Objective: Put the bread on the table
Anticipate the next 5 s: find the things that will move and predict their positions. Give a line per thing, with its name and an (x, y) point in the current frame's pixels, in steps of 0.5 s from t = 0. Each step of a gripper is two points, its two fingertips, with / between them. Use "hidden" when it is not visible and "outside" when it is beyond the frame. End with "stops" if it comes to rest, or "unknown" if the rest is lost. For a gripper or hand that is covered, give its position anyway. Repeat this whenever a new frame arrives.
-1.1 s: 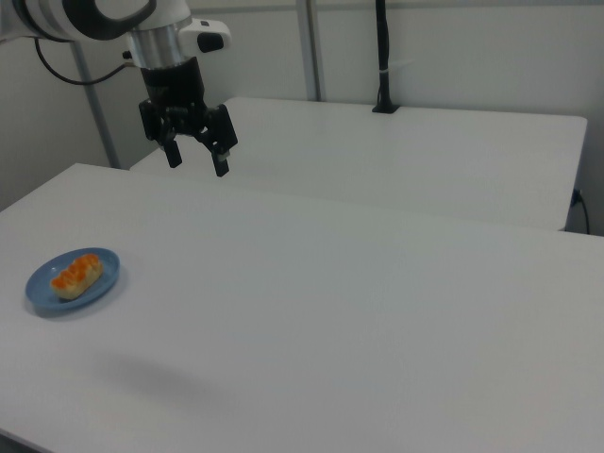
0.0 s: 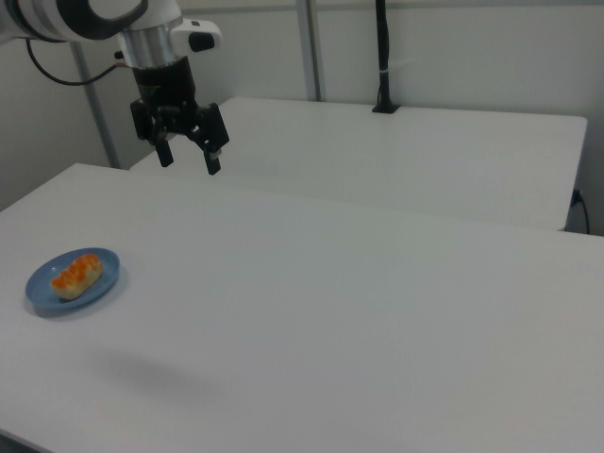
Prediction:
bread with orange topping: (76, 277) (76, 277) (76, 277) (76, 277) (76, 277) (76, 277) (76, 277) (80, 258) (149, 237) (227, 236) (288, 275)
gripper: (213, 172)/(170, 165) (201, 177)/(157, 172) (155, 180)/(108, 180) (92, 201)/(50, 197) (80, 244)/(45, 235) (84, 269)/(54, 258) (89, 281)/(61, 272) (88, 269)/(70, 264) (148, 228)/(128, 223) (247, 237)/(222, 235) (315, 284)/(287, 282)

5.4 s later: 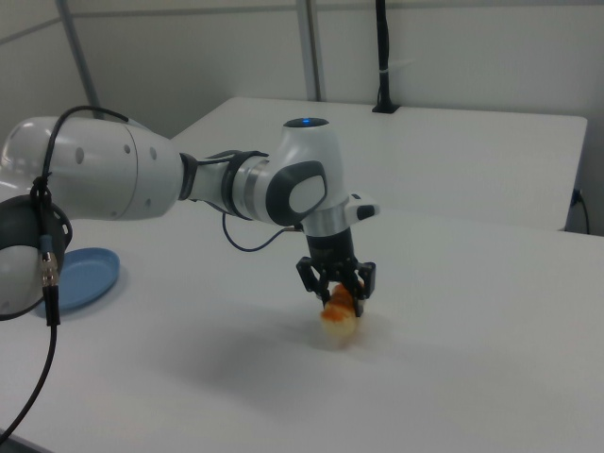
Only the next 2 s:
bread with orange topping: (343, 309) (348, 315) (353, 321) stops
gripper: (358, 314)/(330, 311) (373, 314)/(329, 309) (359, 287)/(320, 277) (280, 220)/(246, 207) (228, 180)/(193, 166)

